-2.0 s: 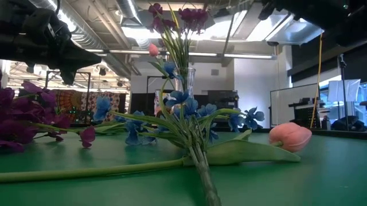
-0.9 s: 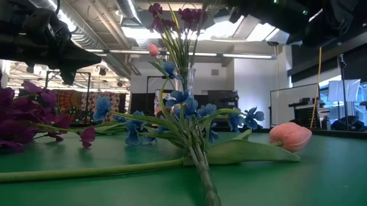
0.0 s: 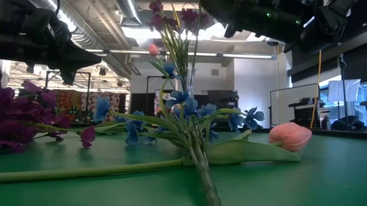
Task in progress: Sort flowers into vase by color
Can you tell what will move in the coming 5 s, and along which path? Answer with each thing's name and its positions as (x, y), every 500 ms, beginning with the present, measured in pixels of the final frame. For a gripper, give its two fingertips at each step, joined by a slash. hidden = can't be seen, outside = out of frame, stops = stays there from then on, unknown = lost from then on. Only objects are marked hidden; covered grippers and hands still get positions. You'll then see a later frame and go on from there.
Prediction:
tulip with long stem and green leaves: (198, 27) (197, 27) (197, 28) (196, 30) (195, 35) (196, 40) (198, 45) stops
clear glass vase: (185, 103) (185, 103) (186, 103) (190, 103) stops
robot's left gripper: (100, 59)/(100, 59) (100, 59)/(100, 59) (100, 59)/(100, 59) (100, 59)/(100, 59) (100, 60)/(100, 60) (101, 57)/(101, 57) (98, 44)/(98, 44) (97, 48)/(97, 48) (97, 61)/(96, 60) (98, 75)/(97, 69) (95, 94)/(96, 87)
robot's right gripper: (200, 3)/(200, 3) (198, 13)/(198, 13) (196, 22)/(196, 22) (195, 32)/(195, 32) (195, 32)/(195, 38) (203, 40)/(202, 49) (216, 45)/(213, 54) (221, 56)/(220, 63) (221, 60)/(221, 66) (222, 61)/(222, 67) (228, 43)/(227, 51)

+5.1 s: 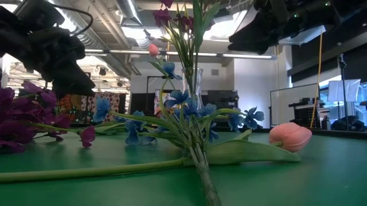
dark purple tulip: (100, 129) (100, 129) (100, 129) (100, 129) (100, 129) (100, 129) (100, 129) (105, 117) (112, 81) (104, 47) (92, 16)
robot's left gripper: (94, 93)/(93, 86) (92, 96)/(92, 88) (91, 111)/(93, 107) (87, 126)/(89, 123) (90, 131)/(91, 131) (86, 136)/(87, 137) (83, 137)/(84, 137) (92, 120)/(92, 120) (107, 83)/(107, 83) (122, 26)/(122, 26) outside
robot's right gripper: (229, 41)/(228, 49) (238, 27)/(237, 36) (242, 27)/(241, 36) (242, 28)/(241, 37) (242, 29)/(242, 38) (243, 30)/(242, 39) stops

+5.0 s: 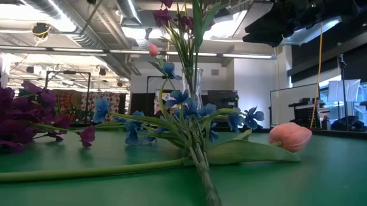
dark purple tulip: (92, 16) (126, 8) (154, 13) (169, 19) (175, 22) (179, 24) (183, 27) (183, 29) (181, 29) (179, 30) (178, 32)
robot's left gripper: outside outside outside outside outside outside outside (185, 2)/(186, 1) (179, 9)/(182, 6) (174, 13)/(181, 8) (164, 11)/(171, 3)

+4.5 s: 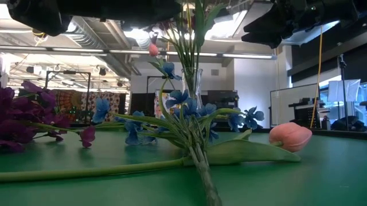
dark purple tulip: (179, 30) (178, 32) (176, 34) (176, 34) (176, 34) (176, 34) (176, 35) (177, 38) (178, 40) (179, 42) (181, 45)
robot's left gripper: (174, 13)/(181, 8) (164, 11)/(171, 3) (159, 22)/(166, 12) (142, 15)/(148, 3) (148, 2)/outside (160, 3)/outside (164, 6)/outside (166, 8)/(166, 7) (166, 13)/(166, 12) (165, 10)/(167, 4) (140, 19)/(141, 6)

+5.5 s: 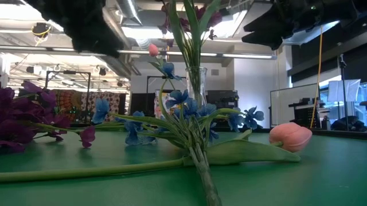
blue flower bunch: (185, 129) (185, 129) (185, 129) (186, 130) (187, 130) (186, 132) (181, 132) (180, 132) (178, 136) (175, 138) (171, 134)
pink tulip: (189, 159) (189, 159) (189, 159) (189, 159) (189, 159) (189, 159) (189, 159) (189, 159) (188, 158) (185, 157) (181, 157)
robot's left gripper: (119, 56)/(122, 48) (111, 64)/(114, 55) stops
robot's right gripper: (244, 29)/(242, 40) (267, 1)/(255, 22) (275, 8)/(263, 39) (266, 13)/(253, 57) (200, 83)/(215, 103) (188, 119)/(208, 129) (181, 115)/(202, 127) (192, 49)/(211, 80) (185, 127)/(211, 145) (177, 138)/(203, 153) (169, 131)/(178, 138)

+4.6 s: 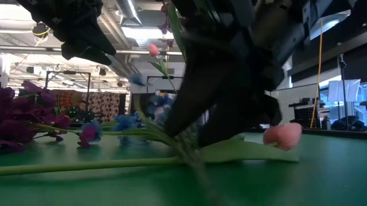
blue flower bunch: (174, 138) (170, 134) (172, 96) (198, 26) (183, 9) (214, 14) (225, 27) (233, 39) (236, 28) (238, 17) hidden
purple flower bunch: (30, 120) (30, 120) (29, 120) (34, 114) (58, 111) (60, 116) (59, 117) (57, 119) (51, 121) (46, 122) (46, 122)
robot's left gripper: (111, 64)/(115, 54) (111, 64)/(114, 54) (110, 63)/(114, 54) (111, 62)/(115, 52) (112, 60)/(115, 48) (74, 44)/(57, 18) (32, 94)/outside outside outside (12, 101)/outside (65, 14)/outside
robot's right gripper: (170, 133)/(195, 150) (171, 126)/(175, 130) (184, 86)/(185, 86) (228, 14)/(228, 15) outside outside (243, 10)/(243, 10) (246, 17)/(246, 17) (261, 34)/(261, 35) outside outside

